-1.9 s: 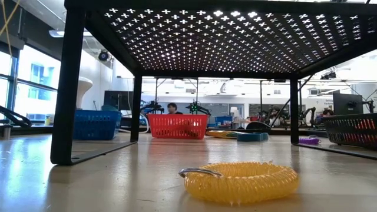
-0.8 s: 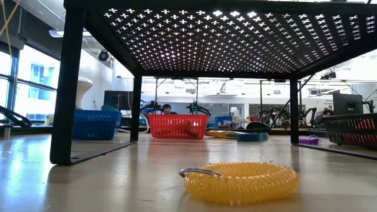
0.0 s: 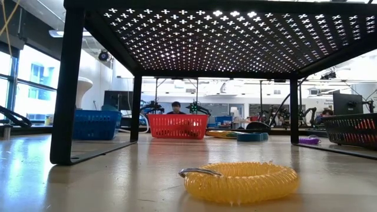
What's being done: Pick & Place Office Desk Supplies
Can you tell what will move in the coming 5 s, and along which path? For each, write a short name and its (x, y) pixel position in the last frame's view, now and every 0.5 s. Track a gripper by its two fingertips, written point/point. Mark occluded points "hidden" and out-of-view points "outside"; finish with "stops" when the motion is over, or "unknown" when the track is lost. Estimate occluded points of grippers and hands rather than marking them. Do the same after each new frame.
yellow coil keychain: (240, 182) (240, 182) (229, 181) (218, 180) (199, 185) hidden hidden hidden hidden hidden hidden
black perforated metal shelf: (223, 62) (223, 62) (223, 62) (223, 62) (223, 62) (227, 50) (229, 48) (229, 52) (229, 57) stops
right gripper: outside (300, 138)/(293, 126) (283, 167)/(267, 145) (266, 197)/(240, 165) (257, 192)/(243, 174) outside outside outside outside outside outside

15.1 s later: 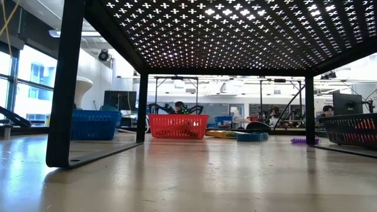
dark teal scissors: hidden (81, 49) (90, 87) (97, 101) (99, 102) (93, 107) (89, 110) (91, 110) stops
left gripper: outside (100, 33)/(104, 31) (100, 64)/(104, 63) (106, 85)/(110, 83) (119, 93)/(122, 91) (111, 104)/(114, 102) (104, 113)/(108, 112) (102, 112)/(108, 110) (103, 100)/(107, 97) (102, 76)/(108, 72) (98, 69)/(103, 64)

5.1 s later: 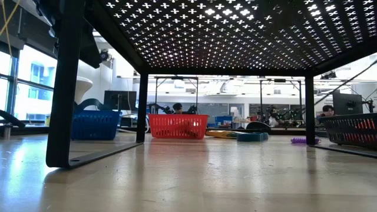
left gripper: (97, 68)/(101, 63) (99, 70)/(104, 65) (101, 72)/(106, 67) (103, 73)/(108, 68) (103, 73)/(108, 68) (103, 73)/(108, 68) (102, 73)/(108, 69) (102, 74)/(107, 69) (101, 77)/(106, 72) stops
right gripper: (277, 62)/(292, 62) (270, 85)/(284, 85) (263, 109)/(277, 107) (257, 128)/(272, 127) (260, 133)/(274, 132) (260, 136)/(273, 135) (260, 136)/(269, 136) (262, 135)/(266, 135) (260, 134)/(264, 134) (256, 132)/(260, 132) (257, 136)/(261, 136)

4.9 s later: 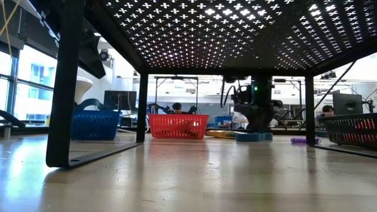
purple coil keychain: hidden hidden (262, 112) (308, 86) (361, 105) (364, 122) (365, 131) stops
left gripper: (100, 79)/(105, 74) (100, 79)/(105, 74) (100, 78)/(106, 73) (104, 72)/(110, 67) (106, 64)/(111, 57) (112, 70)/(116, 62) (114, 70)/(118, 64) (118, 64)/(121, 60) (127, 58)/(130, 55) (133, 54)/(137, 51) (133, 53)/(137, 51)
right gripper: (257, 136)/(261, 136) (255, 127)/(259, 127) (261, 108)/(264, 108) (307, 80)/(311, 80) (361, 97)/(365, 97) (369, 115)/(373, 115) (356, 99)/(361, 97) (315, 80)/(322, 77) (279, 96)/(285, 95) (274, 114)/(280, 114) (270, 120)/(276, 120)

